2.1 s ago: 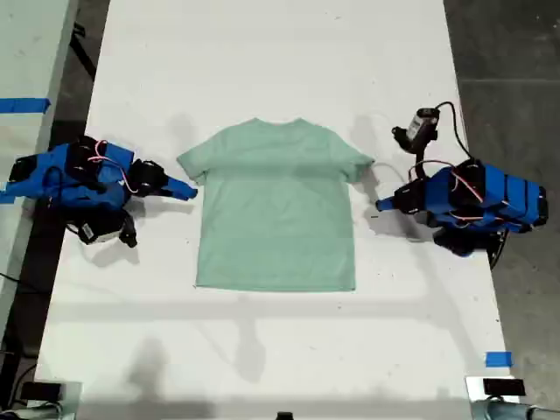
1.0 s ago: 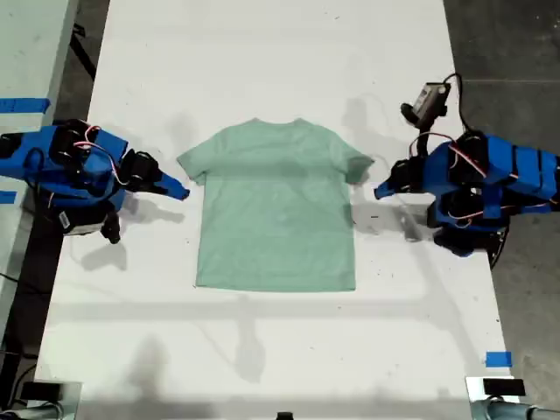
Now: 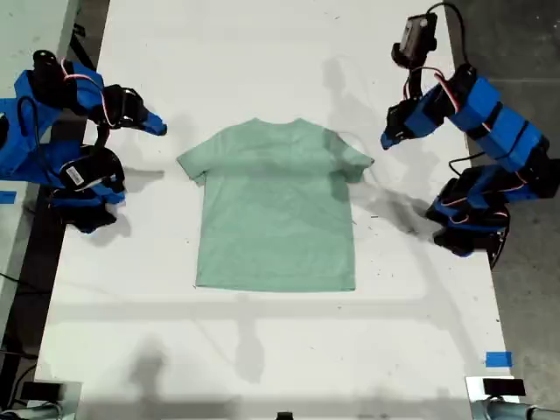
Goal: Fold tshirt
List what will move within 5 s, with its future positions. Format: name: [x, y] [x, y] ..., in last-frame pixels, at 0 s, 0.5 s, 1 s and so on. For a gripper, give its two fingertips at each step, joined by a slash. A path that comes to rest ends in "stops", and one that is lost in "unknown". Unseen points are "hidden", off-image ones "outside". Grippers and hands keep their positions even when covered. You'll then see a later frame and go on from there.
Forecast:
green t-shirt: [277, 205] [277, 205] [277, 205] [280, 204] [294, 202] [293, 204] [284, 209] stops
robot's left gripper: [160, 131]/[160, 131] [178, 140]/[183, 139] [192, 143]/[201, 142] [192, 144]/[202, 143] [193, 148]/[203, 146] [192, 152]/[202, 150] [190, 152]/[200, 151] [189, 156]/[200, 155] [189, 161]/[203, 158] [198, 146]/[215, 144] [204, 152]/[221, 153]
robot's right gripper: [387, 141]/[387, 141] [379, 138]/[366, 140] [368, 154]/[351, 157] [369, 160]/[352, 163] [372, 161]/[370, 161] [344, 141]/[342, 141] [303, 175]/[298, 177] [300, 165]/[285, 172] [324, 168]/[312, 175] [325, 175]/[313, 182] [338, 174]/[325, 182]

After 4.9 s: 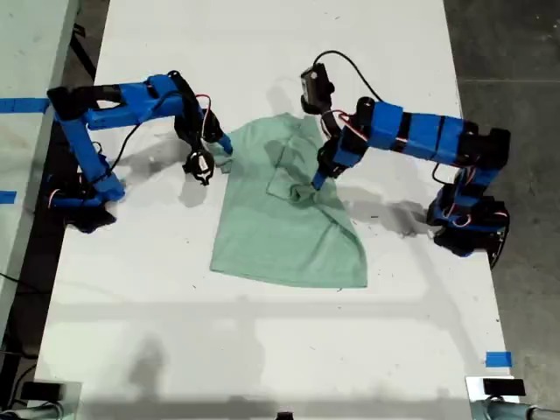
green t-shirt: [283, 210] [275, 205] [271, 202] [277, 207] [278, 208] [278, 208] [282, 210] [287, 212] [292, 214] [283, 213] [274, 211]
robot's left gripper: [205, 151]/[223, 150] [206, 150]/[207, 150] [217, 134]/[217, 134] [271, 159]/[279, 159] [247, 157]/[263, 160] [216, 210]/[235, 213] [213, 221]/[231, 224] [211, 224]/[229, 228] [210, 226]/[228, 230] stops
robot's right gripper: [334, 174]/[321, 181] [348, 177]/[336, 184] [356, 179]/[342, 186] [358, 186]/[344, 192] [365, 201]/[346, 211] [368, 231]/[350, 242] [360, 240]/[346, 246] [356, 242]/[355, 242] [371, 239]/[370, 239] [320, 252]/[319, 252] [318, 251]/[301, 261]

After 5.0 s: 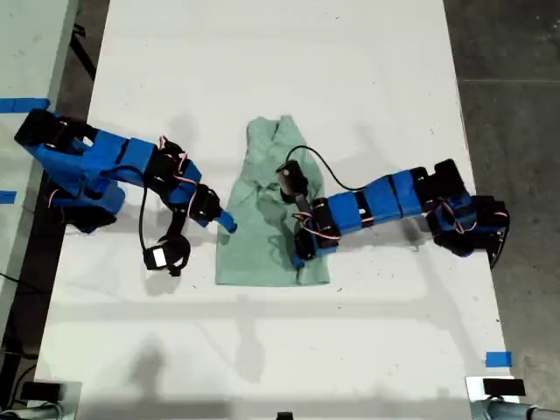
green t-shirt: [274, 211] [274, 211] [274, 211] [267, 213] [256, 215] [263, 216] [260, 217] [260, 217] [260, 217] [261, 217] [267, 220]
robot's left gripper: [206, 225]/[224, 228] [201, 231]/[220, 235] [213, 252]/[227, 255] [211, 254]/[212, 254] [208, 245]/[208, 245] [234, 262]/[248, 268] [210, 255]/[230, 263] [191, 270]/[211, 278] [209, 294]/[226, 300] [215, 299]/[215, 299] [210, 294]/[210, 294]
robot's right gripper: [318, 251]/[301, 261] [333, 238]/[316, 249] [336, 239]/[319, 250] [339, 242]/[323, 253] [338, 242]/[322, 253] [338, 246]/[322, 256] [339, 251]/[322, 262] [309, 267]/[288, 279] [293, 280]/[275, 291] [288, 288]/[286, 289] [300, 287]/[298, 288]

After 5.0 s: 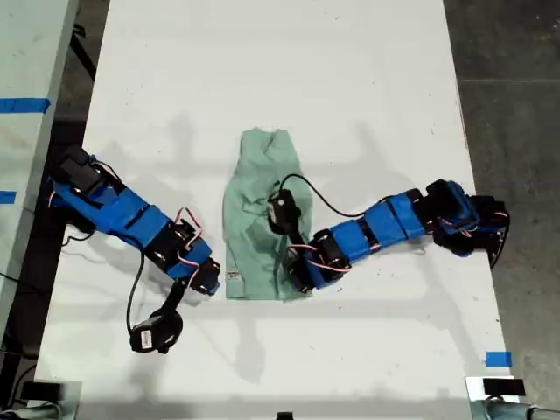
green t-shirt: [267, 220] [267, 221] [267, 222] [268, 223] [268, 224] [266, 241] [266, 224] [267, 198] [268, 178] stops
robot's left gripper: [210, 294]/[210, 294] [211, 290]/[215, 292] [208, 283]/[227, 292] [220, 290]/[235, 296] [235, 299]/[236, 299] [225, 312]/[226, 312] [232, 267]/[232, 267] [252, 178]/[252, 179] [190, 82]/[210, 72] [172, 129]/[172, 128] [192, 189]/[192, 189]
robot's right gripper: [300, 287]/[298, 288] [305, 284]/[299, 288] [306, 284]/[291, 297] [305, 287]/[289, 299] [300, 289]/[299, 291] [313, 299]/[312, 300] [294, 251]/[293, 252] [293, 175]/[292, 175] [351, 91]/[326, 90] [389, 155]/[381, 155] [377, 194]/[377, 194]

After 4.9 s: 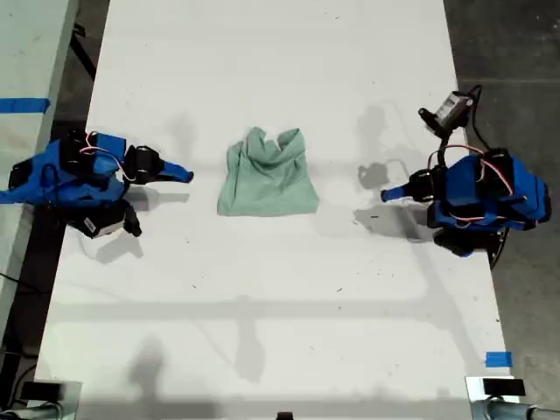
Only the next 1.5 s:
robot's left gripper: [189, 185]/[189, 185] [187, 193]/[187, 193] [188, 196]/[190, 194] [185, 208]/[188, 207]
robot's right gripper: [383, 194]/[383, 194] [323, 185]/[323, 185] [275, 199]/[275, 199] [288, 118]/[287, 118]

